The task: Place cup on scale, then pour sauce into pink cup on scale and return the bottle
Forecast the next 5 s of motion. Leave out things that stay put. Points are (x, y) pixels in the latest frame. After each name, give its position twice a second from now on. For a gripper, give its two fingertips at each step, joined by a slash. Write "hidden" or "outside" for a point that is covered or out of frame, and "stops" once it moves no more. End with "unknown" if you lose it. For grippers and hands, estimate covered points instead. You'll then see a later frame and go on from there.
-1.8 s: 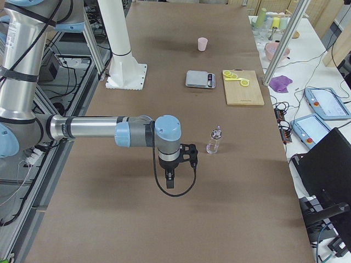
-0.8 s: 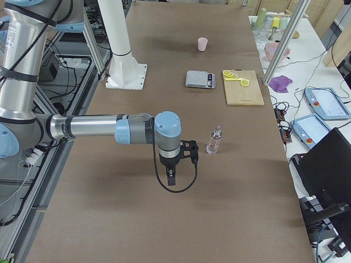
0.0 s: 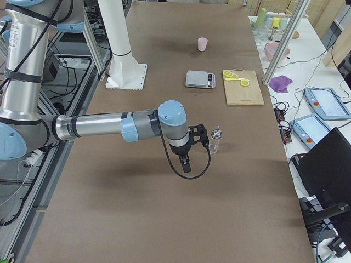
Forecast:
pink plastic cup: (202, 44) (202, 44) (202, 44) (202, 44) (202, 44) (203, 44) (203, 44) (204, 44) (206, 44) (204, 51) (202, 59)
right gripper: outside outside outside outside (204, 34)/(204, 32) (204, 37)/(204, 34) (204, 39)/(204, 37) (205, 40)/(205, 38) (207, 39)/(206, 37) (205, 46)/(205, 44) (203, 54)/(202, 52)

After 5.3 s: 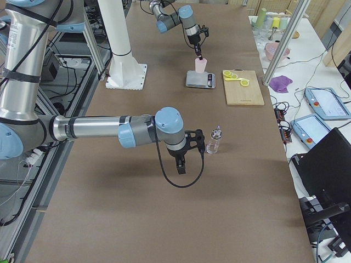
left gripper: (182, 174)/(182, 171) (182, 174)/(181, 171) (181, 175)/(181, 171) (181, 175)/(180, 171) (181, 174)/(180, 171) (181, 174)/(181, 171) (183, 173)/(183, 169) (184, 168)/(184, 163) (186, 162)/(185, 156) (188, 154)/(188, 148) (192, 151)/(191, 145)
right gripper: (201, 60)/(201, 58) (200, 62)/(200, 60) (199, 64)/(198, 62) (198, 65)/(197, 62) (198, 60)/(197, 58) (198, 54)/(197, 52) (205, 27)/(205, 25) outside outside outside outside

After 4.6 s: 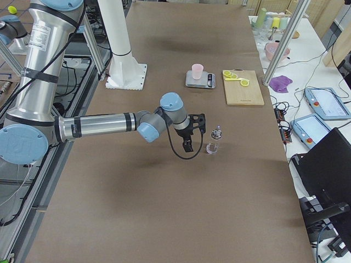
left gripper: (189, 152)/(189, 146) (193, 151)/(192, 144) (197, 150)/(196, 143) (201, 152)/(200, 145) (205, 155)/(204, 148) (207, 155)/(206, 148) (209, 154)/(208, 147) (211, 153)/(210, 146) stops

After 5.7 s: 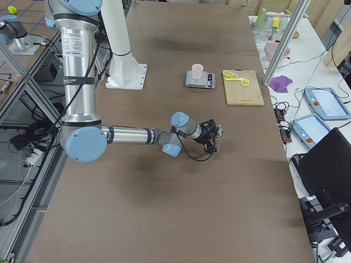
clear glass sauce bottle: (217, 140) (217, 139) (218, 137) (217, 133) (212, 119) (207, 106) (201, 95) (196, 88) (195, 85) (194, 82) (194, 80)
left gripper: (214, 152)/(213, 147) (215, 151)/(214, 146) (215, 150)/(214, 144) (215, 145)/(214, 140) (209, 132)/(209, 127) (204, 118)/(205, 114) (199, 108)/(200, 104) (193, 100)/(196, 97) (193, 96)/(195, 93) (192, 93)/(194, 89) (191, 89)/(193, 86)

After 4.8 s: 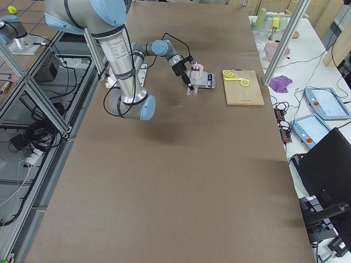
clear glass sauce bottle: (194, 81) (194, 79) (195, 78) (194, 78) (193, 78) (192, 78) (192, 79) (191, 79) (190, 79) (189, 78) (188, 76)
left gripper: (191, 90)/(193, 87) (191, 88)/(194, 85) (190, 86)/(195, 83) (188, 84)/(194, 82) (187, 83)/(194, 81) (186, 83)/(193, 81) (185, 84)/(192, 82) (185, 84)/(192, 82) (183, 83)/(191, 82) (181, 81)/(189, 80) (181, 80)/(188, 79)

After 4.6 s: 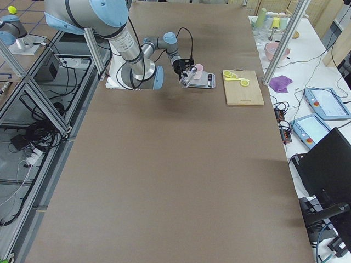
left gripper: (181, 81)/(188, 80) (181, 79)/(188, 79) (180, 78)/(188, 78) (180, 77)/(188, 77) (180, 76)/(188, 76) (180, 76)/(188, 76) stops

